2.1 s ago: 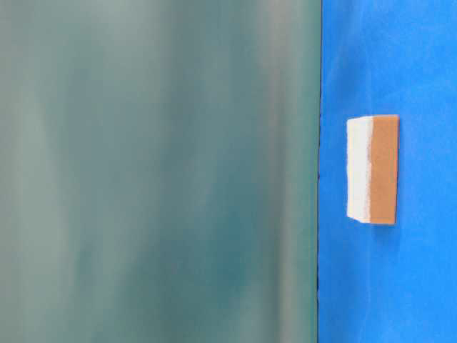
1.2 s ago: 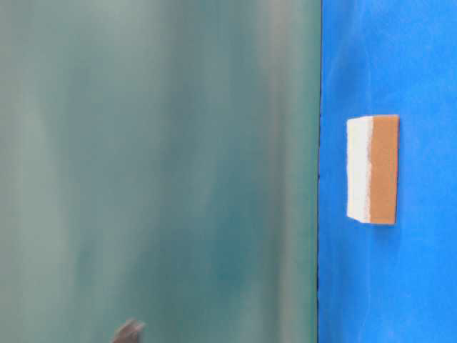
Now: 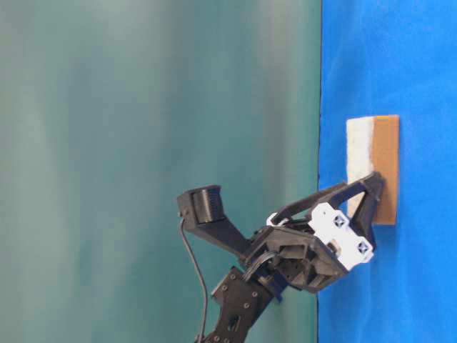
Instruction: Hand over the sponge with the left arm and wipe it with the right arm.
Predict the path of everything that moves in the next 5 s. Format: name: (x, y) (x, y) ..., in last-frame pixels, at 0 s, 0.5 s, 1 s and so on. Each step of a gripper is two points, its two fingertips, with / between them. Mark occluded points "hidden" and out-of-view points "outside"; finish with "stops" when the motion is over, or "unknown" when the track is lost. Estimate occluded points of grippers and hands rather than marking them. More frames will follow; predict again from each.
orange and white sponge: (373, 169) (372, 169) (326, 171) (267, 174) (243, 175) (244, 176) (246, 176) (249, 177) (253, 179) (261, 183) (280, 172)
left gripper: (381, 177)/(347, 184) (387, 177)/(369, 178) (342, 180)/(330, 181) (283, 184)/(275, 185) (259, 186)/(252, 188) (261, 188)/(253, 189) (263, 189)/(255, 189) (264, 189)/(256, 190) (265, 189)/(257, 189) (267, 189)/(259, 188) (242, 222)/(233, 218)
right gripper: outside outside outside outside outside outside (185, 108)/(188, 98) (228, 148)/(225, 138) (246, 160)/(242, 152) (258, 162)/(254, 156) (277, 150)/(271, 146)

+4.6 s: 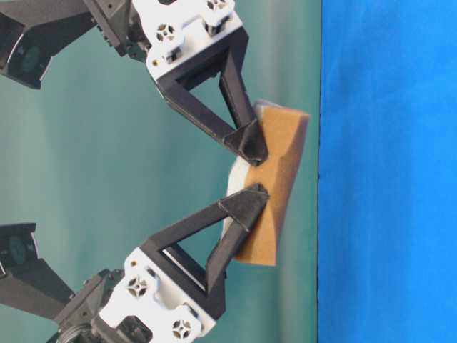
orange and white sponge: (264, 184) (285, 168) (307, 153) (364, 148) (443, 155) (406, 150) (404, 158) (434, 180) (437, 162) (418, 153) (397, 149)
left gripper: (267, 189)/(260, 187) (233, 233)/(224, 229) (200, 276)/(189, 270) (181, 303)/(169, 295) (182, 304)/(170, 295) (182, 304)/(170, 295) (181, 303)/(169, 294) (180, 303)/(167, 294) (181, 302)/(168, 294) stops
right gripper: (261, 162)/(257, 157) (282, 146)/(276, 142) (303, 130)/(295, 127) (363, 125)/(355, 122) (449, 135)/(445, 132) (407, 135)/(399, 133) (413, 141)/(401, 137) (450, 144)/(445, 139) (449, 138)/(441, 135) (428, 134)/(418, 131) (405, 131)/(394, 129)

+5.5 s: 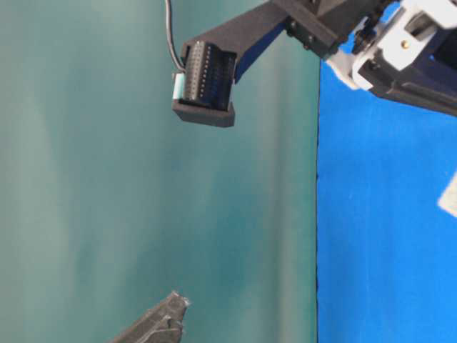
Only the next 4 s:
orange and white sponge: (451, 197) (442, 178) (433, 160) (429, 154) stops
left gripper: (188, 301)/(175, 292) (187, 301)/(175, 291) (187, 300)/(174, 291) (187, 300)/(174, 291) (187, 300)/(174, 291) (187, 300)/(174, 291) (180, 303)/(167, 294) (169, 307)/(156, 299) outside
right gripper: (456, 121)/(456, 120) (445, 127)/(441, 125) (434, 133)/(425, 130) (431, 135)/(414, 134) (434, 135)/(407, 136) (349, 129)/(328, 130) (262, 116)/(254, 115) (211, 102)/(214, 96) outside

